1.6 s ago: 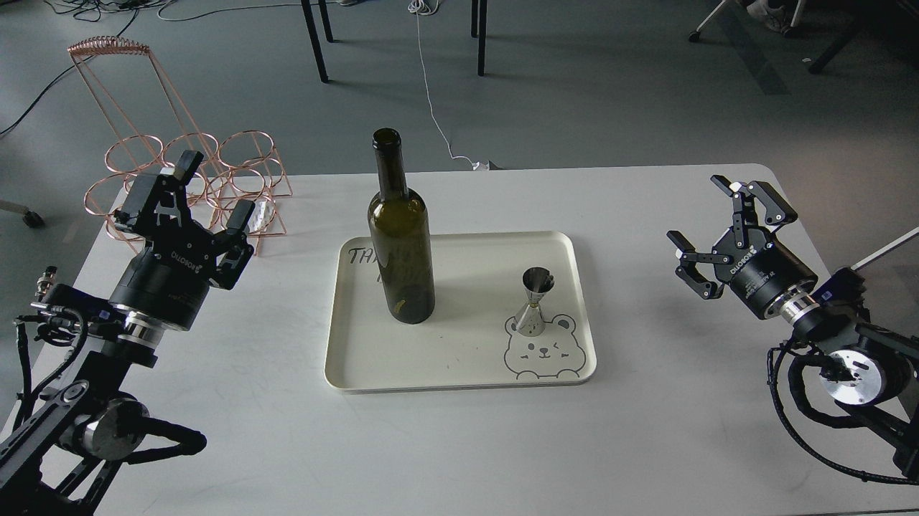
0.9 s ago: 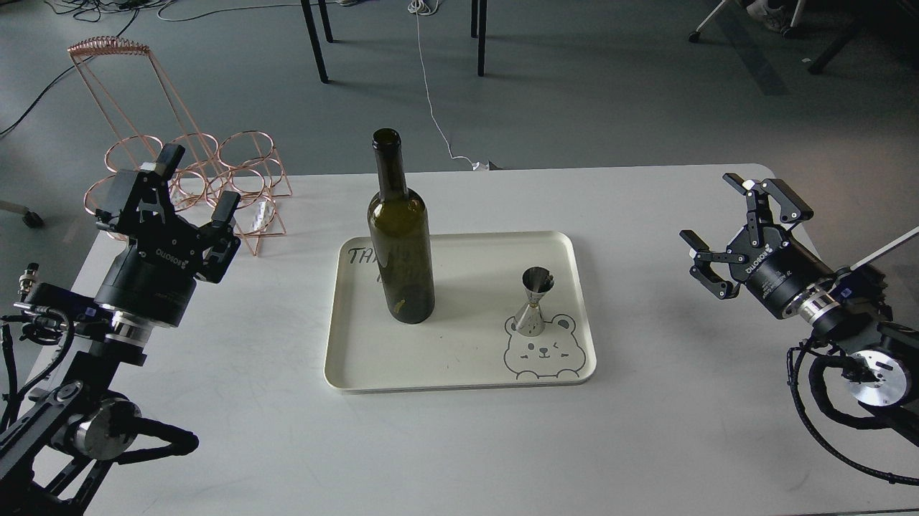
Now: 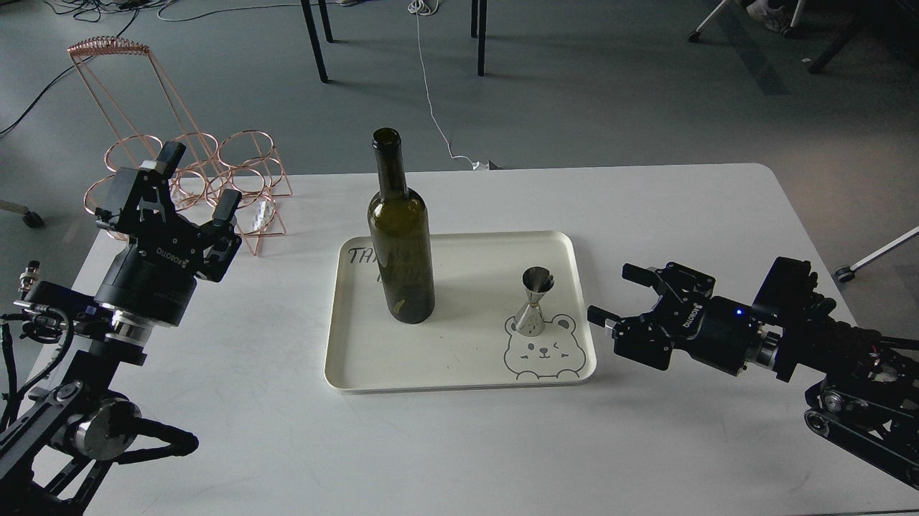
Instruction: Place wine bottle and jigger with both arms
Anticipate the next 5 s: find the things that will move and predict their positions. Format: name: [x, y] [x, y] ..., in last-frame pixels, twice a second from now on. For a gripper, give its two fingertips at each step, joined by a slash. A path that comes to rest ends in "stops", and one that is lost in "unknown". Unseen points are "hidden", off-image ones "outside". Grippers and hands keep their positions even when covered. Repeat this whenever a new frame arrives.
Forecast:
steel jigger: [534, 302] [534, 302] [533, 302] [541, 287] [582, 232] [698, 232] [725, 259] [726, 266] stops
robot's left gripper: [175, 145]/[230, 188] [173, 144]/[228, 187] [172, 143]/[227, 186] [173, 141]/[228, 184] [173, 141]/[228, 184] [175, 139]/[230, 183] [178, 141]/[233, 184] [179, 141]/[234, 185] [180, 142]/[235, 186] [180, 140]/[236, 183] [174, 124]/[233, 170]
robot's right gripper: [590, 312]/[622, 274] [541, 320]/[571, 277] [515, 305]/[530, 288] [520, 287]/[525, 282] [560, 218]/[566, 214] [704, 211]/[712, 209] [721, 247]/[731, 245] [715, 252]/[735, 248] [710, 257]/[756, 249] [758, 269]/[806, 259] [809, 123]/[823, 157]

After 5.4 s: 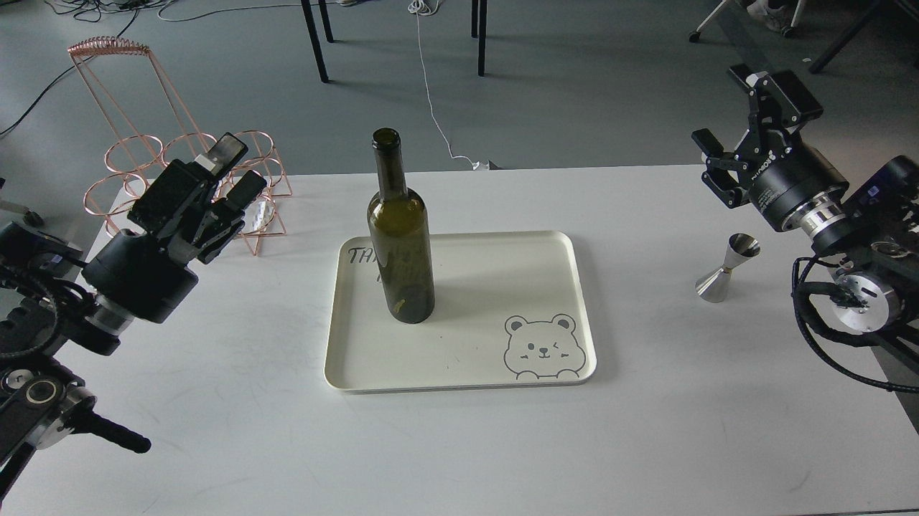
dark green wine bottle: [401, 239] [401, 239] [401, 239] [401, 239] [402, 238] [411, 229] [324, 100] [213, 79] [202, 90] [209, 100] [205, 105]
robot's left gripper: [231, 138]/[255, 173] [324, 157]/[284, 125] [392, 182]/[354, 144] [421, 175]/[383, 141] [425, 160]/[407, 144] [423, 127]/[417, 122] outside outside outside outside outside
robot's right gripper: [737, 66]/[702, 126] [672, 125]/[640, 178] [676, 133]/[647, 185] [679, 132]/[650, 184] [680, 132]/[651, 184] [681, 132]/[653, 184] [678, 136]/[650, 188] [677, 137]/[649, 189] [675, 141]/[648, 193] stops

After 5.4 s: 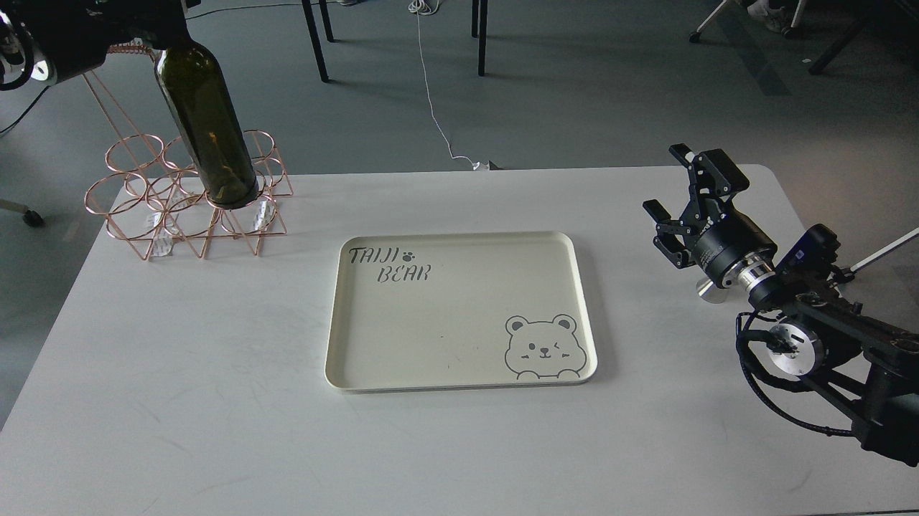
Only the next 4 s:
dark green wine bottle: [202, 109] [210, 114] [217, 133] [223, 152] [229, 164] [222, 165] stops
robot's left gripper: outside outside [207, 21]/[195, 16] [216, 54]/[200, 49] [231, 75]/[196, 65] [228, 69]/[178, 56] outside outside/[303, 21] [280, 130]/[316, 176]
robot's right gripper: [677, 146]/[650, 197] [680, 148]/[652, 199] [680, 148]/[653, 199] [680, 148]/[653, 199] [680, 152]/[653, 202] [680, 152]/[652, 203] [686, 141]/[656, 192] [680, 125]/[644, 175] [669, 152]/[633, 200]

